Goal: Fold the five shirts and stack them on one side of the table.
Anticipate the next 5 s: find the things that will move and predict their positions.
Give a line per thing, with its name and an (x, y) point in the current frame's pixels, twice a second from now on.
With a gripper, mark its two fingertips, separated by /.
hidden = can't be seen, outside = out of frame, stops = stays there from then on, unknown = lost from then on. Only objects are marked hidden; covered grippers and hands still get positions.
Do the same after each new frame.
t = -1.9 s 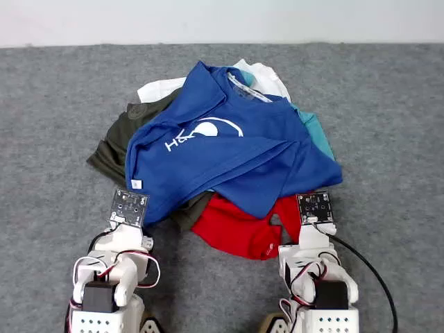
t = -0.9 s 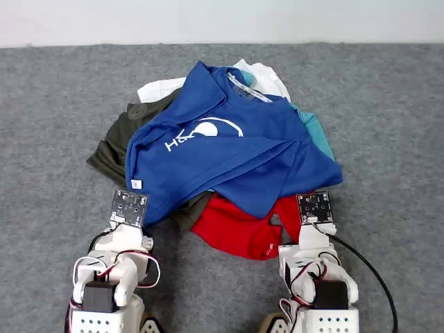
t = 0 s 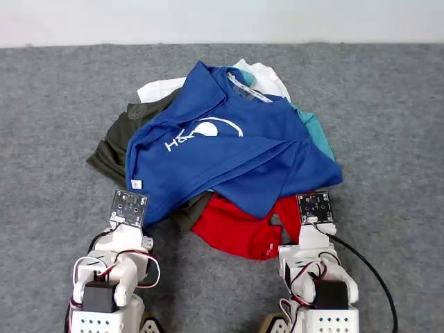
blue shirt: (225, 147) (225, 147) (225, 147) (225, 147) (225, 147) (225, 147) (220, 146) (206, 143) (192, 139) (122, 150) (32, 200)
olive green shirt: (170, 153) (170, 153) (170, 153) (170, 153) (170, 153) (170, 153) (170, 150) (170, 143) (170, 136) (140, 133) (55, 161)
teal shirt: (257, 135) (257, 135) (257, 135) (257, 135) (257, 135) (257, 135) (253, 136) (245, 137) (237, 138) (183, 149) (76, 186)
left gripper: (132, 234)/(138, 236) (132, 234)/(138, 236) (132, 234)/(138, 236) (124, 213)/(131, 215) (117, 191)/(124, 194) (129, 177)/(147, 192) (148, 172)/(179, 198) (131, 160)/(153, 178) (115, 147)/(128, 157) (42, 149)/(49, 151) outside

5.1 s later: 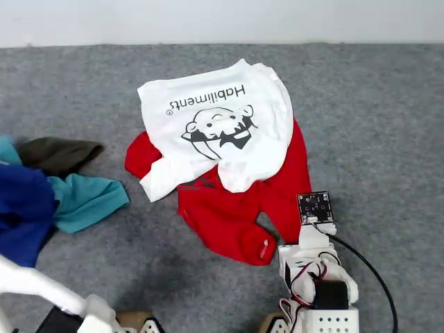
blue shirt: (17, 210) (19, 212) (22, 219) stops
olive green shirt: (38, 168) (38, 169) (31, 183) (29, 186) (29, 186) (29, 186) hidden (29, 186) (29, 186) hidden hidden
white printed shirt: (218, 125) (218, 125) (218, 125) (218, 125) (218, 122) (203, 120) (127, 124) (71, 139) (60, 142) stops
red shirt: (233, 186) (233, 186) (233, 186) (233, 186) (232, 185) (214, 184) (125, 187) (75, 201) (67, 204) stops
left gripper: outside outside (87, 156)/(130, 166) (128, 160)/(161, 186) (134, 151)/(152, 168) (112, 138)/(118, 142) (27, 127)/(34, 129) outside outside (16, 148)/(48, 143) (40, 144)/(60, 144)

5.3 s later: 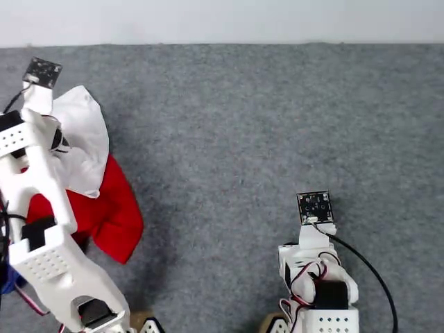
white printed shirt: (60, 142) (69, 139) (149, 149) (216, 186) (214, 187) (212, 189) (212, 189) (212, 189) (214, 176) (206, 162) (194, 162)
red shirt: (67, 204) (65, 198) (62, 191) stops
left gripper: (54, 141)/(68, 145) (57, 118)/(64, 121) (119, 114)/(126, 119) (179, 126)/(207, 144) (179, 171)/(205, 197) (179, 215)/(203, 250) (187, 243)/(204, 270) (197, 258)/(202, 264) (198, 215)/(204, 221) (153, 186)/(158, 191) (122, 178)/(127, 182)

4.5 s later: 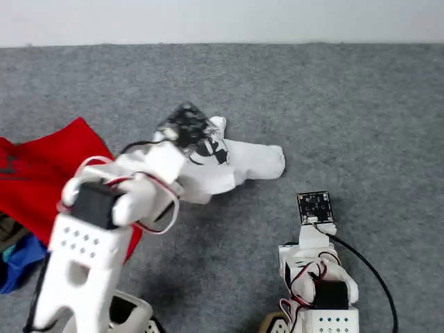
white printed shirt: (206, 162) (194, 162) (195, 163) (187, 166) (187, 166) (187, 166) (186, 168) (185, 166) (181, 162) (194, 153) (214, 164)
left gripper: (153, 186)/(158, 191) (122, 178)/(127, 182) (122, 178)/(127, 182) (107, 179)/(112, 183) (107, 179)/(112, 183) (108, 180)/(113, 185) (109, 184)/(114, 188) (107, 181)/(113, 186) (87, 152)/(94, 157) (39, 101)/(50, 112) (4, 91)/(13, 106)
right gripper: (300, 244)/(307, 243) (300, 244)/(307, 243) (292, 225)/(298, 223) (289, 214)/(295, 209) (273, 200)/(294, 176) (246, 204)/(254, 178) (246, 190)/(252, 177) (257, 167)/(260, 162) (290, 126)/(296, 120) (360, 100)/(371, 88) (426, 130)/(441, 115)

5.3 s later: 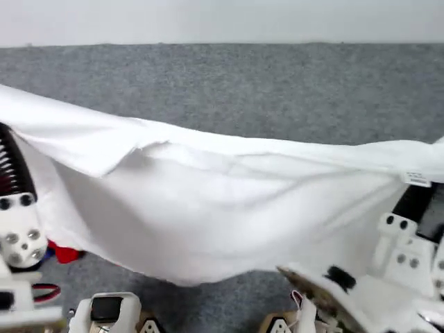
white printed shirt: (208, 198) (228, 198) (225, 187) (227, 173) (230, 162) (231, 166) (231, 185) (232, 193) (234, 197) stops
left gripper: (0, 112)/(1, 125) (111, 89)/(119, 96) (137, 68)/(144, 74) (149, 57)/(156, 63) (155, 51)/(162, 56) (155, 79)/(161, 85) (153, 148)/(158, 154) (162, 204)/(165, 210) (162, 229)/(165, 240) (160, 221)/(166, 245) (155, 204)/(165, 230)
right gripper: (429, 170)/(443, 161) (371, 142)/(380, 130) (349, 134)/(356, 126) (347, 101)/(354, 93) (341, 76)/(347, 68) (332, 88)/(338, 81) (327, 140)/(332, 134) (337, 179)/(341, 173) (344, 198)/(350, 190) (350, 206)/(360, 189) (343, 195)/(358, 176)

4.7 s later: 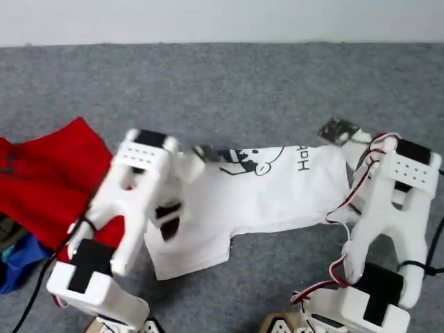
left gripper: (158, 211)/(166, 241) (153, 200)/(164, 223) (148, 189)/(161, 205) (136, 168)/(149, 180) (65, 174)/(79, 182) (13, 183)/(28, 188) (11, 185)/(26, 190) (12, 184)/(27, 190) (15, 183)/(30, 188) (17, 182)/(32, 187) (19, 181)/(33, 186)
right gripper: (352, 207)/(365, 186) (337, 187)/(354, 170) (322, 167)/(342, 154) (306, 157)/(324, 142) (244, 203)/(255, 184) (188, 246)/(193, 222) (169, 260)/(173, 239) (169, 256)/(173, 240) (176, 226)/(180, 213) (183, 196)/(187, 186) (182, 190)/(184, 178)

